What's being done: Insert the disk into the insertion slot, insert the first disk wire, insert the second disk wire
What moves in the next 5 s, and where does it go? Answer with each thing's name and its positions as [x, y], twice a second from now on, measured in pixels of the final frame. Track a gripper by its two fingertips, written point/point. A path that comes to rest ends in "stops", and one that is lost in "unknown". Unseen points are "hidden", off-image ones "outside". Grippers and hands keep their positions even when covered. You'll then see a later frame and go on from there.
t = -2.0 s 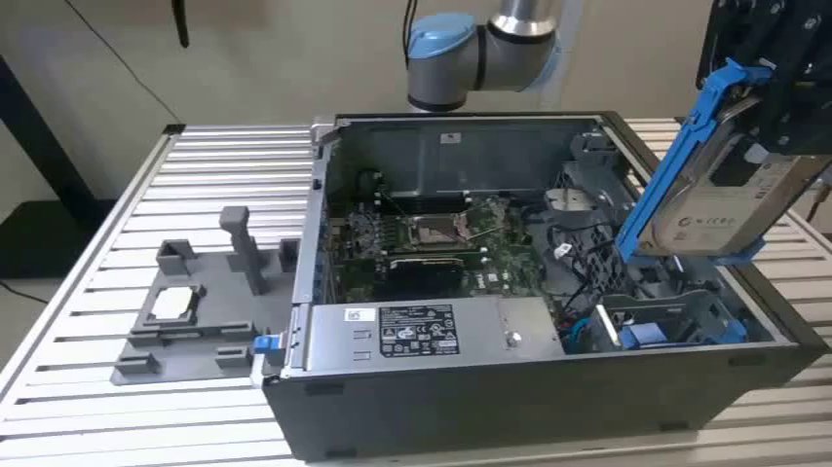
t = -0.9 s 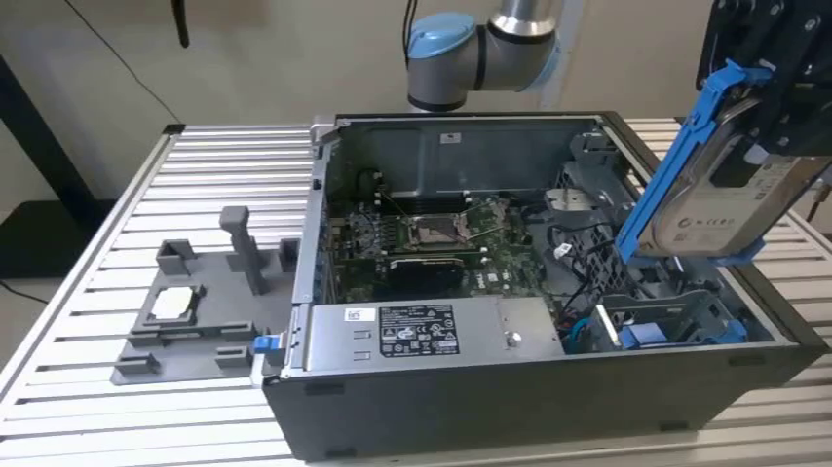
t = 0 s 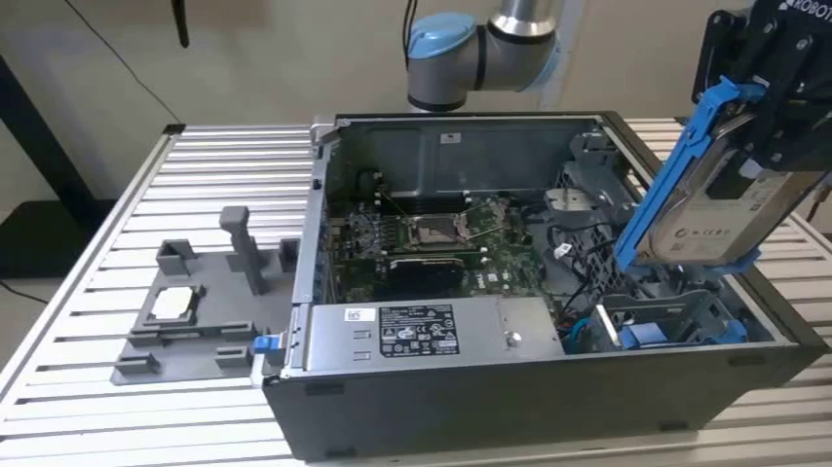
hard disk in blue caddy: [725, 185] [722, 194] [719, 202] [715, 210] [712, 218] [707, 225] [704, 233] [701, 240] [699, 245] [697, 249] [695, 253]
gripper: [703, 174]/[722, 194] [701, 183]/[720, 203] [697, 192]/[716, 212] [695, 201]/[714, 221] [696, 208]/[715, 229] [692, 215]/[710, 236] [688, 221]/[705, 241] [687, 227]/[705, 248] [685, 232]/[701, 253] [683, 237]/[699, 257] [680, 241]/[696, 262]

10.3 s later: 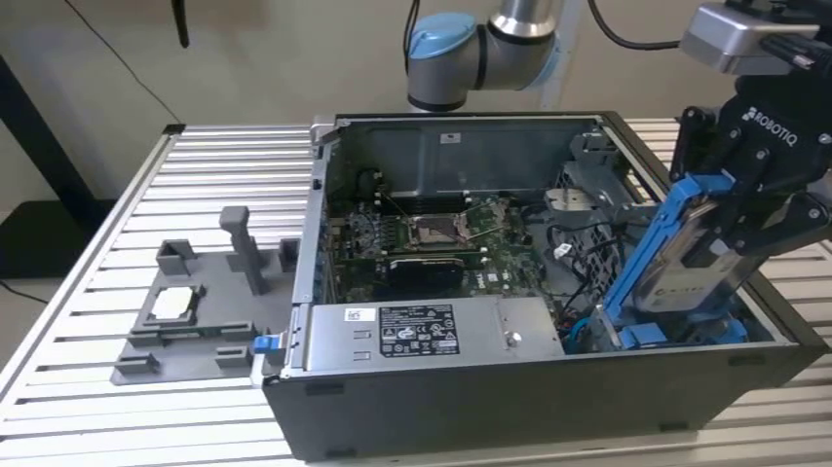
hard disk in blue caddy: [693, 256] [694, 257] [692, 260] [687, 266] [682, 276] [676, 287] [671, 298] [665, 309] [659, 320] [653, 333] [646, 346]
gripper: [678, 244]/[695, 265] [682, 244]/[698, 265] [679, 248]/[695, 268] [675, 252]/[691, 273] [670, 259]/[686, 280] [666, 266]/[681, 286] [664, 268]/[678, 289] [663, 268]/[678, 289] [662, 264]/[681, 292] [666, 258]/[686, 285] [668, 252]/[688, 280]

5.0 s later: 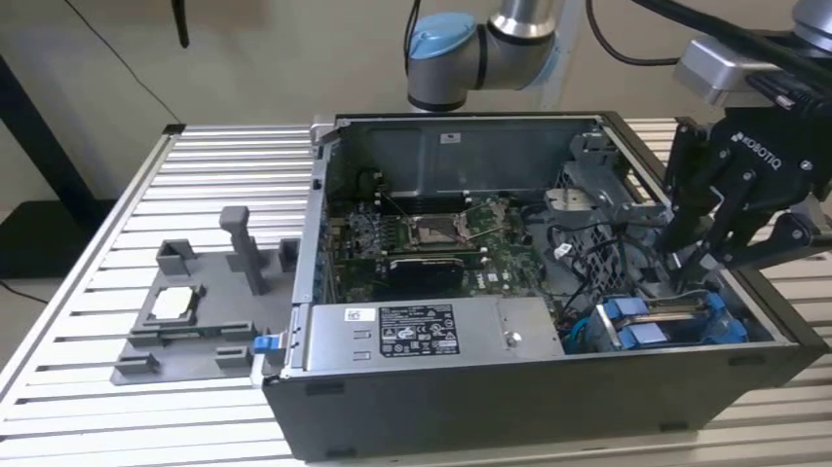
gripper: [668, 252]/[688, 280] [661, 238]/[679, 267] [662, 227]/[679, 255] [676, 223]/[693, 251] [684, 222]/[703, 250] [682, 222]/[703, 249] [685, 220]/[706, 247] [692, 229]/[703, 242] [694, 233]/[700, 242] stops

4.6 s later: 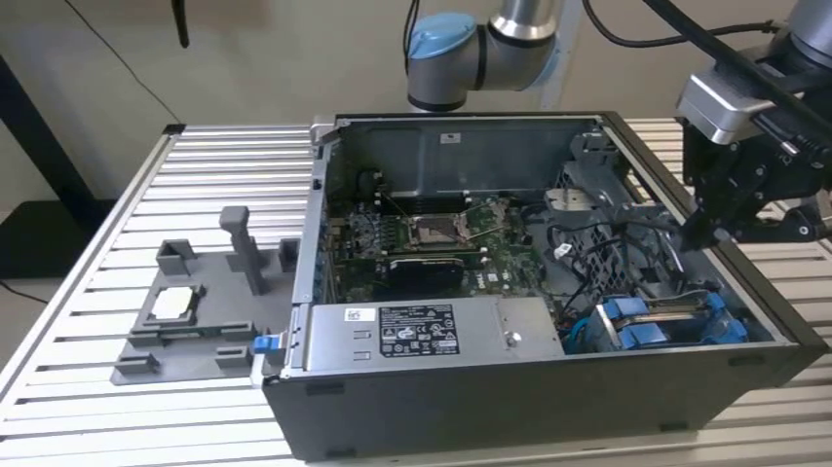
gripper: [696, 235]/[702, 243] [693, 240]/[700, 248] [691, 243]/[698, 252] [691, 247]/[698, 255] [691, 250]/[698, 258] [690, 253]/[696, 262] [687, 257]/[694, 265] [685, 261]/[691, 270] [684, 263]/[690, 271] [688, 264]/[694, 273] [692, 267]/[697, 276]

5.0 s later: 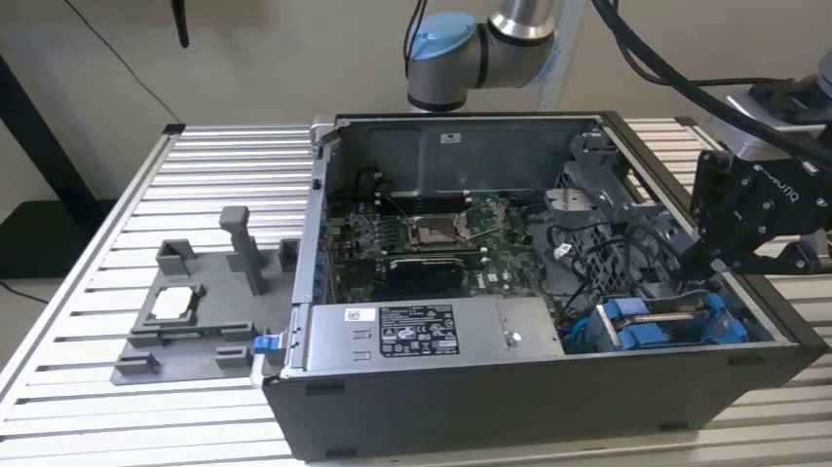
gripper: [692, 267]/[697, 276] [693, 268]/[698, 277] [691, 271]/[697, 280] [691, 276]/[696, 285] [691, 282]/[696, 290] [691, 286]/[697, 294] stops

